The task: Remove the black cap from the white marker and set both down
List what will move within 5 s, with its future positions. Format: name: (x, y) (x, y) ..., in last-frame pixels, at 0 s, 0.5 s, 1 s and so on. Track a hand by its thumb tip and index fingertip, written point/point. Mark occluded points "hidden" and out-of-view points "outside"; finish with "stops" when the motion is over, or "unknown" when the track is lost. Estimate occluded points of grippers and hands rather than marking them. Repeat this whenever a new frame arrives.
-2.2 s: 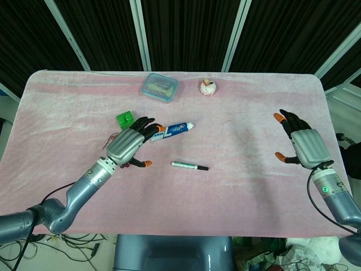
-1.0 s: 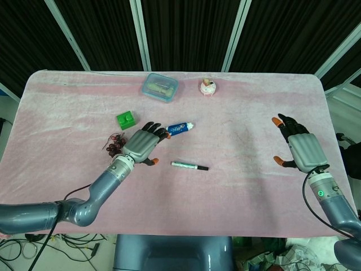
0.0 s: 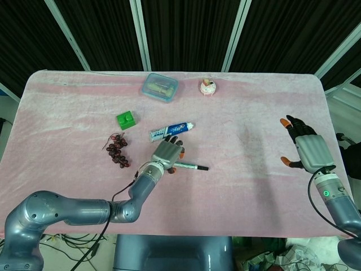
white marker with green label: (187, 165) (187, 165) (187, 165) (187, 165) (187, 166) (187, 166) (185, 163) (185, 159) (187, 154) (191, 152) (192, 152)
black marker cap: (203, 168) (203, 168) (203, 168) (203, 168) (203, 169) (203, 171) (201, 168) (201, 163) (205, 157) (209, 155) (211, 155)
left robot hand: (175, 169)/(181, 157) (179, 170)/(184, 160) (179, 169)/(184, 161) (181, 169)/(185, 162) (181, 168)/(185, 163) (182, 168)/(185, 162) (180, 165)/(183, 160) (180, 161)/(182, 156) (183, 156)/(185, 151) (186, 155)/(188, 150) (188, 155)/(190, 150)
right robot hand: (281, 158)/(281, 120) (285, 158)/(284, 120) (287, 158)/(288, 120) (289, 158)/(290, 119) (290, 157)/(292, 119) (291, 157)/(293, 119) (289, 158)/(290, 119) (279, 159)/(280, 121) (254, 161)/(254, 126) (229, 161)/(228, 133) (222, 161)/(222, 140)

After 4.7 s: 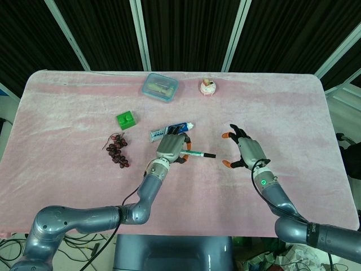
black marker cap: (210, 155) (211, 155) (211, 155) (211, 155) (213, 155) (212, 156) (214, 155) (221, 156) (225, 164) (228, 174) (229, 175)
left robot hand: (187, 155)/(189, 150) (188, 155)/(190, 150) (188, 154)/(190, 149) (189, 155)/(191, 150) (190, 155)/(191, 150) (190, 156)/(191, 151) (190, 155)/(191, 150) (186, 155)/(188, 150) (182, 157)/(184, 152) (181, 162)/(186, 141) (170, 155)/(180, 125)
right robot hand: (223, 161)/(223, 136) (221, 160)/(221, 142) (219, 160)/(220, 147) (218, 158)/(219, 150) (216, 159)/(218, 152) (216, 159)/(217, 153) (217, 158)/(219, 153) (224, 159)/(226, 154) (228, 167)/(228, 157) (228, 174)/(231, 147) (270, 156)/(280, 119)

